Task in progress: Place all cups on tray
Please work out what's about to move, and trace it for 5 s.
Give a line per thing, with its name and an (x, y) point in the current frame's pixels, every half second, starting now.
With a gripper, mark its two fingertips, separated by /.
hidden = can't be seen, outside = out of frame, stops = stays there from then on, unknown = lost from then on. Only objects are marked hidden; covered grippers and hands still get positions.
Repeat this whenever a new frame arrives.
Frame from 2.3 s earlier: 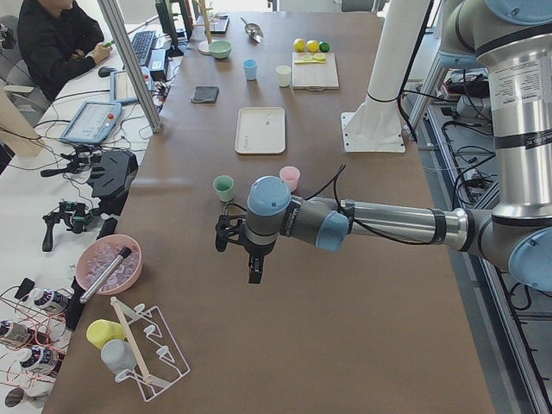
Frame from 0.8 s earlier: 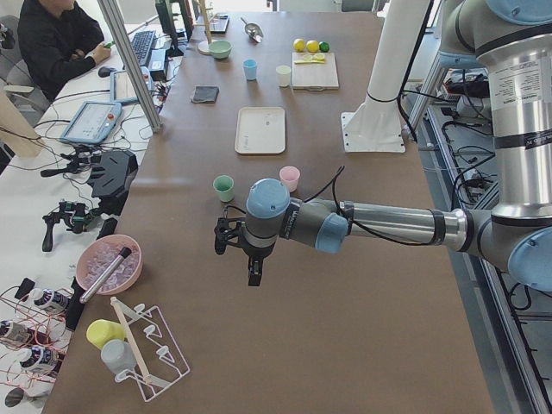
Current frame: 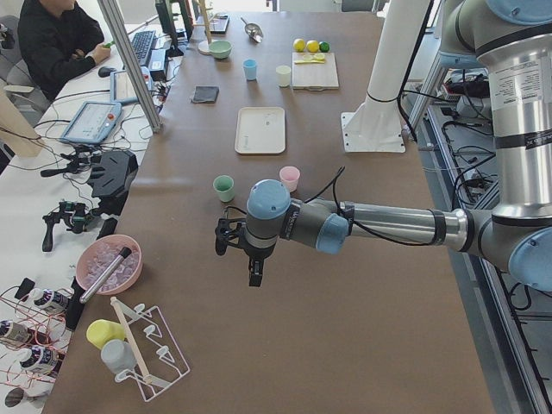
pink cup: (290, 179) hidden hidden hidden hidden (290, 178) (289, 176) (288, 173) (286, 167) (280, 139) (274, 120)
robot's left gripper: (252, 281)/(255, 251) (246, 272)/(250, 243) (230, 237)/(235, 210) (245, 202)/(245, 178) (272, 191)/(272, 171) (289, 186)/(288, 168) (289, 186)/(289, 175) (289, 184)/(289, 180) (287, 169)/(287, 168) (280, 132)/(279, 131) (276, 125)/(276, 124)
robot's right gripper: (269, 7)/(271, 1) (269, 6)/(270, 1) (269, 5)/outside (268, 4)/outside (265, 9)/(268, 3) (262, 16)/(265, 10) (263, 19)/(266, 13) (265, 22)/(268, 17) (267, 24)/(269, 18) (269, 31)/(272, 25) (274, 45)/(277, 38)

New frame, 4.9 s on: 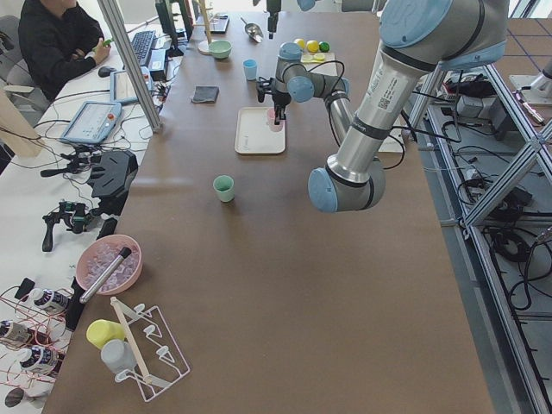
pink cup: (275, 119) (271, 124) (268, 128) (268, 129) (268, 131) stops
robot's left gripper: (276, 124)/(276, 124) (273, 126)/(273, 126) (269, 133)/(269, 132) (268, 134)/(268, 134) (268, 135)/(268, 134) (268, 136)/(268, 136) (269, 139)/(269, 138) (270, 139)/(269, 136) (267, 140)/(266, 127) (253, 140)/(253, 125) (230, 151)/(234, 135)
robot's right gripper: (272, 41)/(276, 35) (277, 55)/(281, 48) (280, 63)/(284, 55) (282, 68)/(286, 60) (281, 71)/(285, 62) (282, 72)/(286, 63) (282, 72)/(286, 63) (282, 72)/(286, 64) (285, 73)/(286, 72) (278, 72)/(278, 72) (265, 78)/(266, 78)

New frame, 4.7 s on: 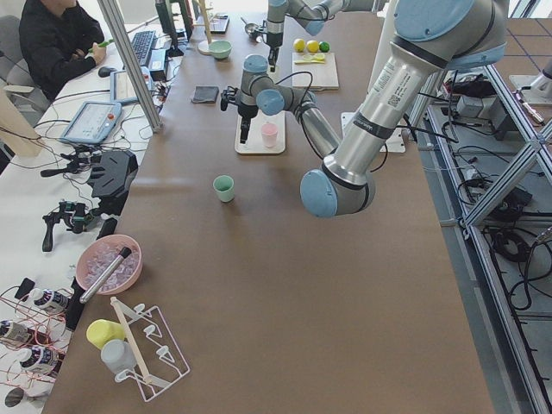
green cup: (224, 188) (224, 188) (224, 188) (224, 188) (224, 188) (224, 188) (223, 181) (221, 168) (226, 151) (235, 132) (239, 129)
pale yellow cup: (273, 74) (273, 86) (273, 98) (273, 106) stops
robot's left gripper: (242, 143)/(244, 128) (218, 162)/(225, 146) (206, 180)/(214, 163) (203, 188)/(211, 171) (209, 195)/(216, 178) (217, 202)/(224, 185) (224, 199)/(227, 193) (219, 182)/(219, 182) (222, 150)/(222, 150) (236, 136)/(236, 135) (240, 134)/(240, 133)
robot's right gripper: (272, 73)/(273, 72) (264, 86)/(265, 86) (272, 99)/(272, 99) (275, 103)/(275, 103) (272, 104)/(274, 98) (261, 90)/(266, 81) (251, 70)/(257, 62) (249, 49)/(253, 41) (251, 47)/(254, 37) (246, 53)/(248, 44) (247, 54)/(250, 45)

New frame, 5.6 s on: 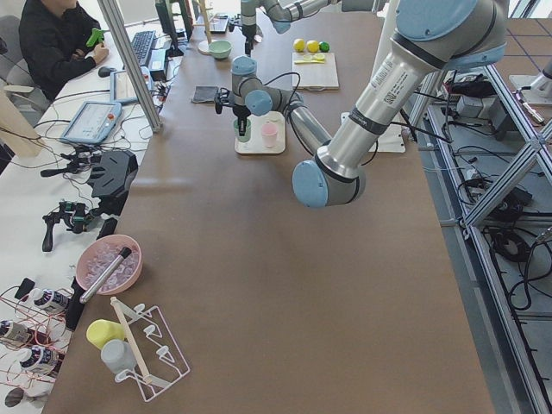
green cup: (242, 129) (248, 131) (253, 133) (255, 134) (249, 133) (245, 134) stops
blue cup: (250, 70) hidden hidden (250, 70) hidden hidden hidden hidden (235, 66) (241, 89) (244, 99)
robot's left gripper: (242, 135)/(242, 135) (247, 137)/(247, 136) (255, 139)/(255, 139) (255, 139)/(255, 139) (247, 139)/(247, 138) (244, 139)/(244, 138) (243, 142)/(244, 128) (237, 139)/(238, 124) (226, 144)/(229, 129) (220, 155)/(224, 139) (217, 157)/(221, 140)
robot's right gripper: (250, 60)/(252, 50) (251, 64)/(254, 55) (252, 66)/(254, 56) (253, 66)/(255, 57) (253, 66)/(255, 57) (252, 66)/(255, 57) (252, 66)/(253, 60) (247, 62)/(247, 61) (237, 63)/(237, 62) (240, 85)/(241, 85) (248, 100)/(248, 99)

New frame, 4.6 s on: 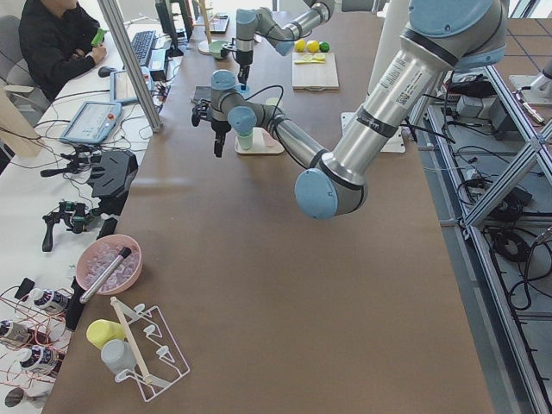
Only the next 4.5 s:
blue cup: (242, 94) (244, 100) (246, 106) stops
robot's left gripper: (219, 156)/(223, 140) (217, 157)/(221, 140) (215, 159)/(221, 142) (212, 175)/(220, 156) (197, 203)/(207, 179) (205, 244)/(211, 218) (211, 272)/(216, 243) (227, 288)/(229, 258) stops
robot's right gripper: (243, 89)/(243, 89) (248, 101)/(248, 100) (239, 96)/(243, 90) (229, 61)/(234, 55) (238, 30)/(240, 24) (249, 15)/(249, 8) (255, 11)/(255, 5) stops

